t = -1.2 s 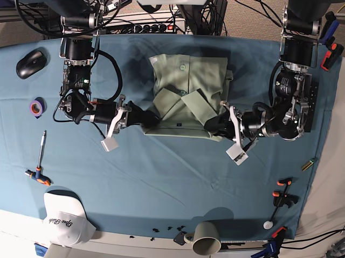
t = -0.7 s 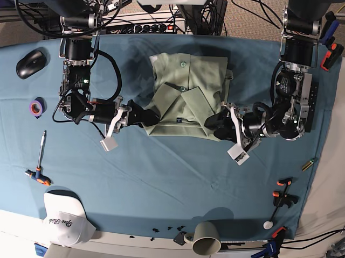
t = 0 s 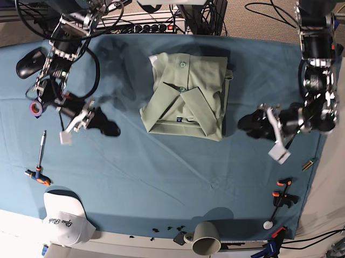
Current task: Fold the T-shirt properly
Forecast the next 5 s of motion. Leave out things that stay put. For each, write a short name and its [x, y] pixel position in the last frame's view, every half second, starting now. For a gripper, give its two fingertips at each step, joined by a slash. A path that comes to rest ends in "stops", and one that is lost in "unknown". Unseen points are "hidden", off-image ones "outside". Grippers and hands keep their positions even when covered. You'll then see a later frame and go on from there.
robot's left gripper: [249, 135]/[242, 128] [247, 87]/[241, 81] [245, 82]/[239, 75] [245, 82]/[238, 75] [245, 78]/[238, 71] [244, 72]/[238, 65] [244, 72]/[238, 65] [244, 72]/[238, 65] [244, 72]/[238, 65] [244, 72]/[238, 65] [240, 47]/[239, 47]
robot's right gripper: [121, 126]/[118, 125] [137, 77]/[131, 81] [149, 50]/[142, 53] [150, 64]/[144, 67] [169, 54]/[162, 59] [159, 58]/[151, 62] [171, 57]/[162, 63] [165, 75]/[165, 75] [169, 71]/[168, 71] [147, 74]/[147, 74] [133, 60]/[133, 60]

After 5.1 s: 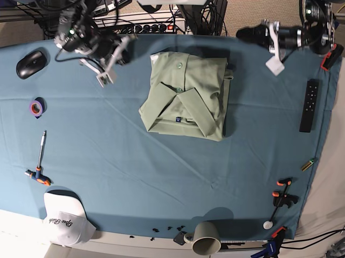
robot's left gripper: [240, 39]/[240, 38] [242, 8]/[242, 7] [261, 19]/[261, 19] [275, 26]/[275, 26] [281, 41]/[281, 41] [278, 30]/[278, 30] [238, 30]/[237, 30] [228, 22]/[228, 22] [242, 13]/[242, 13] [249, 5]/[248, 5] [247, 5]/[246, 5]
robot's right gripper: [126, 52]/[125, 52] [109, 3]/[109, 3] outside [118, 0]/[118, 0] [114, 14]/[114, 14] [123, 28]/[123, 28] [116, 32]/[116, 32] [118, 19]/[118, 19] [121, 1]/[121, 1] stops

